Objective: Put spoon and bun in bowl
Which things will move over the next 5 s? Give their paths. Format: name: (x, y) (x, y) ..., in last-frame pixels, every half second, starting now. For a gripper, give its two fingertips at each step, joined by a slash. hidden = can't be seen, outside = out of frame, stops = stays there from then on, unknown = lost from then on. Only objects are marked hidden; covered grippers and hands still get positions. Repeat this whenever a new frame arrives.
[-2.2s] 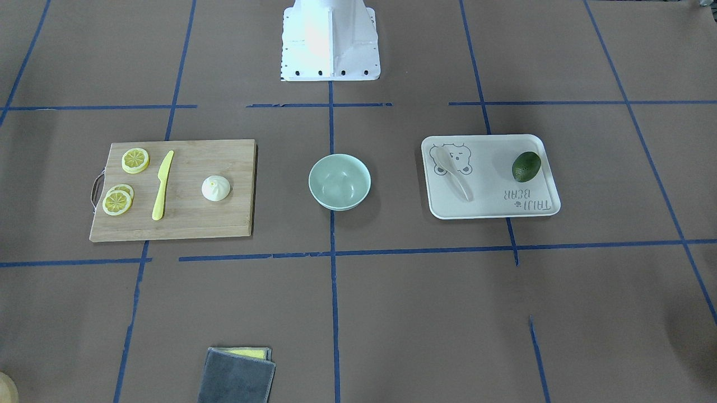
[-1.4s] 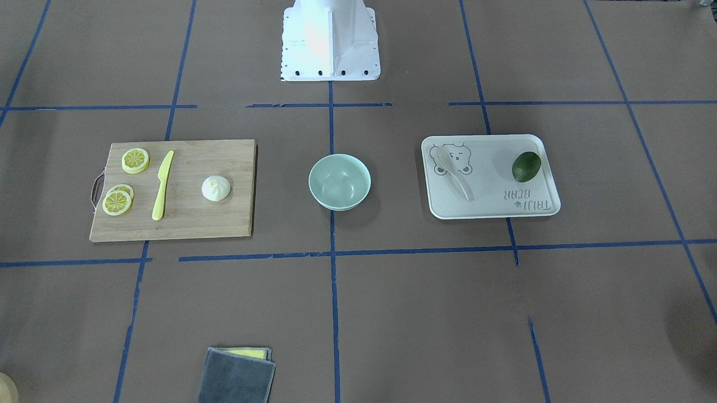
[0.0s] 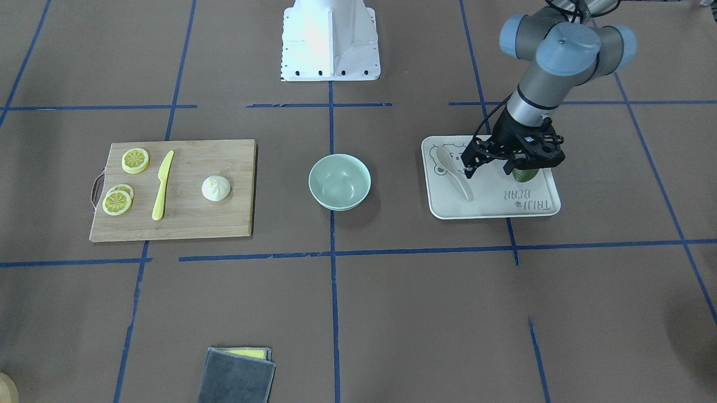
white spoon: (451, 170) (451, 170) (451, 170) (452, 170) (454, 171) (454, 171) (450, 174) (446, 176) (431, 175) (412, 173) (391, 178)
robot's left gripper: (503, 174)/(467, 177) (478, 183)/(445, 187) (474, 183)/(442, 187) (469, 184)/(446, 187) (459, 185)/(456, 186) (460, 184)/(458, 184) (471, 193)/(468, 194) (452, 194)/(449, 195) (437, 193)/(434, 194) (420, 193)/(418, 193) (390, 194)/(387, 194)
robot's right gripper: outside outside (5, 179)/outside (30, 177)/outside (54, 178)/(7, 182) (114, 184)/(68, 186) (187, 184)/(143, 185) (228, 178)/(187, 180) (239, 186)/(199, 186) (233, 190)/(199, 190) (218, 193)/(212, 193)

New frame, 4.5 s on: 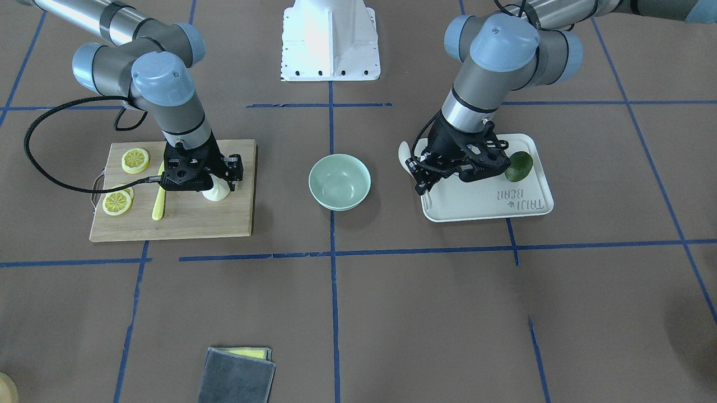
white spoon: (413, 172) (392, 177) (371, 182) (351, 187) (345, 191) stops
white bun: (216, 188) (215, 190) (213, 191) (214, 192) (238, 188) (267, 183) (307, 177) (332, 173) stops
robot's left gripper: (422, 193)/(419, 193) (391, 194)/(389, 194) (363, 201)/(360, 201) (359, 203)/(355, 204) (381, 189)/(352, 195) (445, 200)/(404, 206) (536, 208)/(488, 209) (625, 219)/(569, 218) (704, 224)/(641, 221) outside outside
robot's right gripper: (234, 190)/(199, 190) (218, 193)/(212, 193) (213, 196)/(207, 196) (214, 194)/(210, 194) (230, 191)/(226, 191) (269, 184)/(265, 185) (322, 174)/(319, 175) (343, 172)/(332, 175) (365, 162)/(325, 171) (313, 162)/(267, 170) (176, 172)/(124, 183)

